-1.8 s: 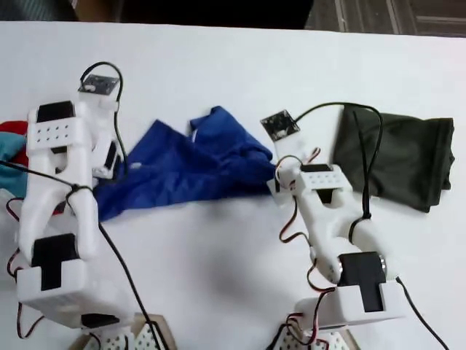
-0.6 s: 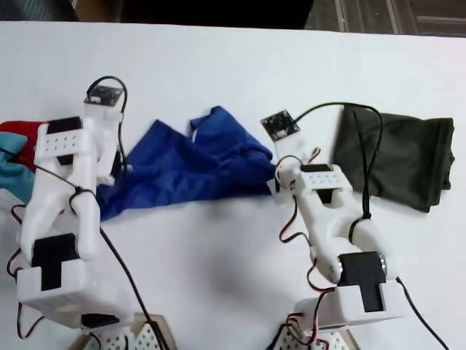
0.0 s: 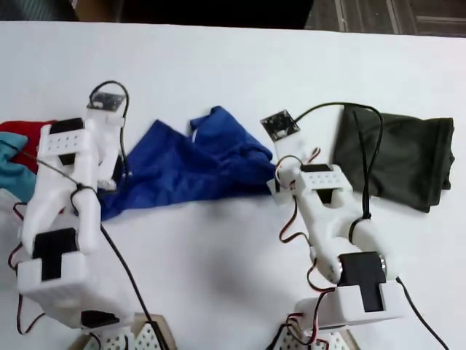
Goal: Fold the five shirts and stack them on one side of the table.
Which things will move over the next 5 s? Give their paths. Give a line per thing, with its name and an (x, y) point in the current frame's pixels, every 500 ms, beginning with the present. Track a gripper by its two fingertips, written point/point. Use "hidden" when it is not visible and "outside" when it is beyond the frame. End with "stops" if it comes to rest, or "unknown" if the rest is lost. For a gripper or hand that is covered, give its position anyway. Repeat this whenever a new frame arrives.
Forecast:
blue T-shirt: (191, 166) (191, 167) (191, 167) (189, 167) (188, 167) (192, 168) (192, 168) (193, 173) (194, 177) stops
left gripper: (119, 192)/(103, 203) (130, 201)/(110, 211) (127, 202)/(121, 206) (116, 193)/(111, 197) (108, 174)/(102, 177) (93, 170)/(87, 173) stops
right gripper: (276, 177)/(280, 179) (276, 177)/(280, 179) (276, 177)/(280, 179) (276, 177)/(280, 179) (274, 169)/(281, 175) (248, 139)/(267, 155) (248, 152)/(263, 172) (252, 159)/(266, 181) (256, 166)/(270, 188) (263, 168)/(275, 188) (260, 150)/(273, 174)

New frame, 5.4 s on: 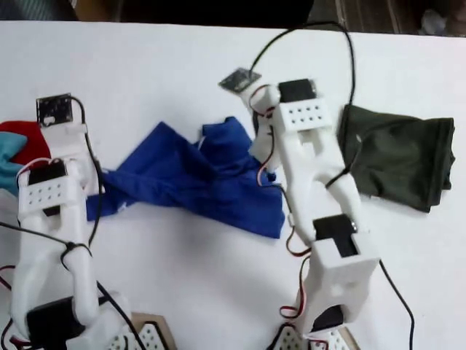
blue T-shirt: (195, 178) (195, 178) (195, 179) (195, 177) (195, 176) (195, 176) (195, 177) (202, 160) (223, 128) (256, 139) (241, 178)
left gripper: (95, 171)/(89, 174) (95, 171)/(89, 174) (95, 171)/(89, 174) (95, 171)/(89, 174) (95, 171)/(89, 174) (95, 171)/(89, 174) (95, 171)/(89, 174) (106, 157)/(100, 159) (97, 110)/(90, 110) (77, 91)/(69, 89) (41, 122)/(32, 121)
right gripper: (257, 136)/(271, 163) (254, 157)/(268, 187) (257, 174)/(267, 193) (262, 183)/(267, 190) (262, 175)/(269, 185) (257, 165)/(269, 185) (264, 182)/(269, 187) (285, 133)/(291, 135) (345, 67)/(352, 66) (408, 53)/(419, 51) (438, 125)/(447, 123)

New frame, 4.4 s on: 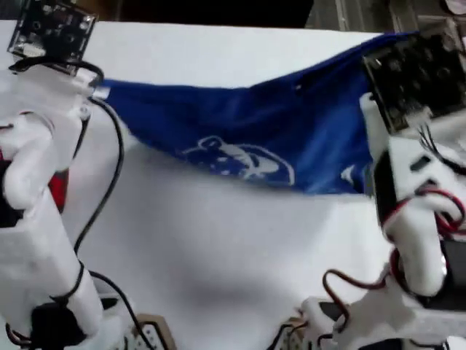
blue T-shirt: (258, 131) (244, 171) (237, 210) (255, 252) (234, 230) (226, 196) (221, 157) (218, 144) (217, 146) (218, 165) (220, 185)
left gripper: (84, 85)/(76, 83) (49, 116)/(40, 115) (20, 141)/(10, 140) (17, 141)/(7, 141) (20, 148)/(10, 147) (59, 121)/(50, 120) (106, 86)/(100, 86) (110, 64)/(104, 65) (115, 67)/(110, 69) (120, 94)/(115, 97) (124, 129)/(118, 132)
right gripper: (403, 39)/(413, 36) (432, 110)/(442, 109) (457, 191)/(465, 190) (465, 306)/(465, 310) (453, 206)/(463, 207) (401, 128)/(412, 127) (341, 55)/(348, 54) (335, 40)/(342, 39) (334, 47)/(340, 47) (331, 87)/(337, 88) (326, 138)/(332, 141)

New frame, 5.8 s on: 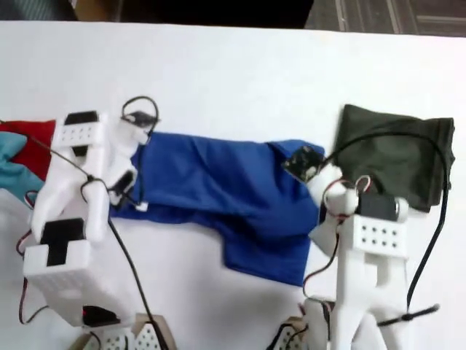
left gripper: (124, 201)/(119, 204) (116, 210)/(111, 213) (116, 211)/(108, 214) (129, 208)/(105, 208) (131, 167)/(109, 170) (138, 147)/(123, 152) (134, 147)/(128, 150) (127, 147)/(122, 150) (144, 139)/(136, 143) (132, 147)/(127, 150) (122, 152)/(116, 155)
right gripper: (317, 231)/(322, 235) (309, 245)/(315, 249) (308, 247)/(314, 252) (306, 234)/(317, 248) (300, 195)/(313, 210) (287, 167)/(300, 179) (289, 158)/(295, 163) (301, 151)/(307, 155) (290, 139)/(296, 143) (282, 153)/(288, 158) (277, 162)/(283, 167)

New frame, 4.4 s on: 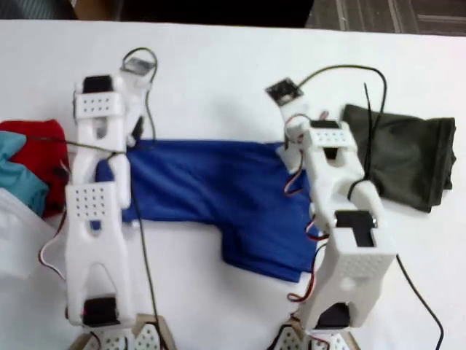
left gripper: (135, 148)/(130, 151) (122, 142)/(116, 145) (121, 191)/(115, 194) (115, 200)/(109, 202) (113, 203)/(106, 205) (128, 184)/(118, 190) (140, 172)/(124, 180) stops
right gripper: (283, 155)/(289, 159) (279, 149)/(285, 153) (269, 217)/(275, 221) (268, 237)/(275, 242) (266, 256)/(272, 261) (253, 270)/(261, 276) (240, 273)/(252, 285) (237, 254)/(251, 273) (238, 247)/(252, 268) (239, 241)/(253, 264) (247, 257)/(255, 265)

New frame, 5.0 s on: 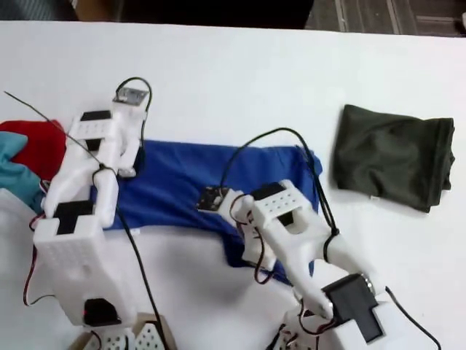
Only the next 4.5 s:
blue T-shirt: (216, 199) (217, 198) (211, 187) (208, 182) stops
right gripper: (247, 257)/(255, 265) (248, 246)/(253, 251) (248, 204)/(253, 208) (245, 182)/(251, 187) (244, 175)/(253, 192) (242, 175)/(255, 201) (241, 168)/(254, 188) (242, 148)/(253, 162) (230, 153)/(239, 170) (213, 159)/(224, 177)

